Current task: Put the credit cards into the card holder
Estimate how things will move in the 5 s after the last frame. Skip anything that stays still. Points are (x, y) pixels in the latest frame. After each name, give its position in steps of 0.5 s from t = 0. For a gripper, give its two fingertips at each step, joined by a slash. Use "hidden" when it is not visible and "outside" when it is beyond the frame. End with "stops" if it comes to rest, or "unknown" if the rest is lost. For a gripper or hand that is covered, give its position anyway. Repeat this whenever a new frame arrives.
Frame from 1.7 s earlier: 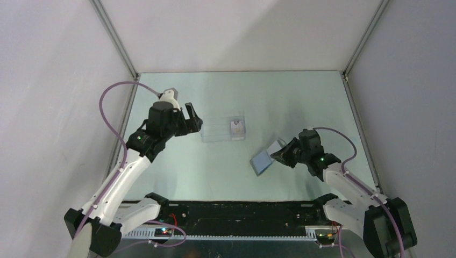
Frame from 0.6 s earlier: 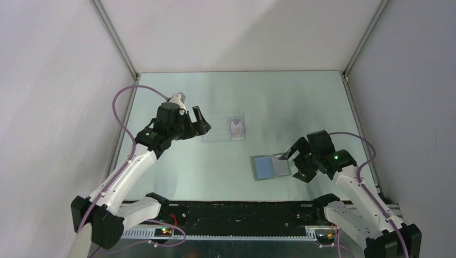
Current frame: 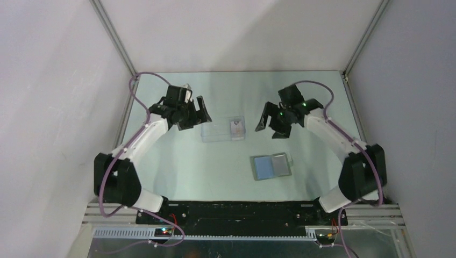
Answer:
clear plastic tray: (223, 129) (222, 130) (220, 130) (219, 135) (218, 142) stops
white credit card: (237, 128) (236, 129) (235, 130) (235, 135) (234, 141) stops
robot's left gripper: (194, 126)/(210, 120) (210, 123)/(222, 119) (221, 130)/(229, 128) (219, 138)/(226, 136) (222, 141)/(227, 139) (226, 141)/(230, 140) (227, 144)/(231, 143) (227, 145)/(231, 143) stops
robot's right gripper: (257, 130)/(272, 137) (240, 117)/(247, 120) (241, 127)/(242, 127) (241, 136)/(241, 136) (238, 143)/(245, 143) (241, 140)/(247, 141) (240, 140)/(245, 141) stops

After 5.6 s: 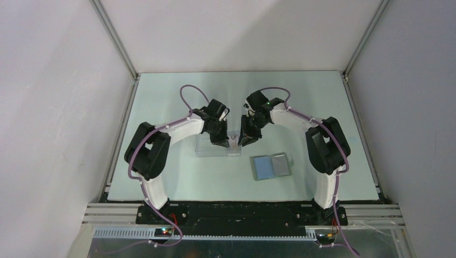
robot's left gripper: (229, 146)/(229, 146) (231, 144)/(231, 144) (231, 144)/(233, 144) (228, 145)/(231, 144) (229, 146)/(229, 146) (230, 146)/(230, 146) (231, 146)/(231, 146) (233, 144)/(233, 144) (233, 144)/(235, 144) (237, 143)/(239, 143) (238, 144)/(238, 144)

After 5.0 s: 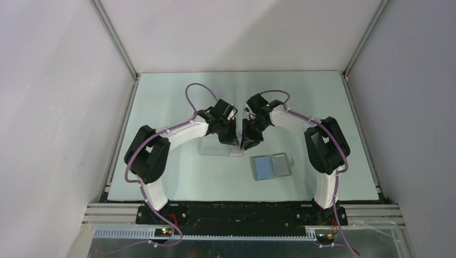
white credit card: (237, 141) (238, 135) (239, 129) (241, 128) (242, 127) (260, 138) (279, 149) (280, 152) (279, 154) (276, 158) (275, 159)
robot's left gripper: (238, 144)/(238, 144) (233, 132)/(233, 132) (237, 132)/(237, 132) (239, 130)/(239, 130) (239, 130)/(239, 130) (238, 139)/(240, 134) (239, 164)/(247, 158) (251, 176)/(254, 175) stops
robot's right gripper: (241, 149)/(244, 149) (242, 137)/(250, 139) (252, 124)/(261, 128) (248, 126)/(250, 128) (244, 129)/(244, 129) (246, 132)/(246, 132) (275, 151)/(275, 151) (280, 158)/(280, 158) (278, 157)/(278, 157) (277, 159)/(277, 159) (275, 160)/(275, 160)

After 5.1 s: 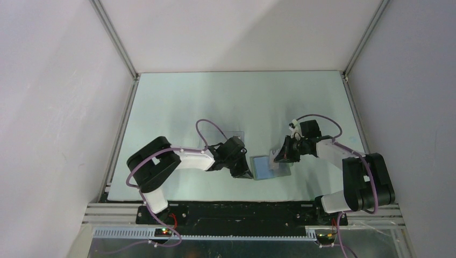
robot's left gripper: (252, 176)/(252, 176) (253, 176)/(253, 176) (254, 176)/(254, 176) (254, 176)/(254, 176) (254, 176)/(254, 176) (254, 176)/(254, 176) (254, 175)/(254, 175) (256, 174)/(256, 174) (253, 171)/(253, 171) (255, 165)/(255, 165) (255, 161)/(255, 161)

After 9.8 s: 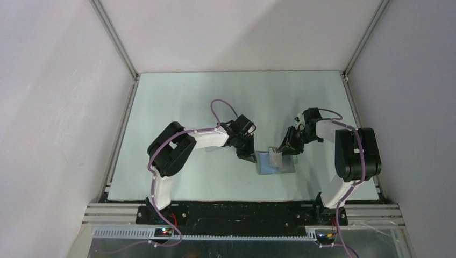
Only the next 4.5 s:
white credit card: (275, 157) (277, 157) (278, 157) (276, 155) (274, 154) (274, 154) (274, 154) (273, 153) (271, 150) (275, 145)

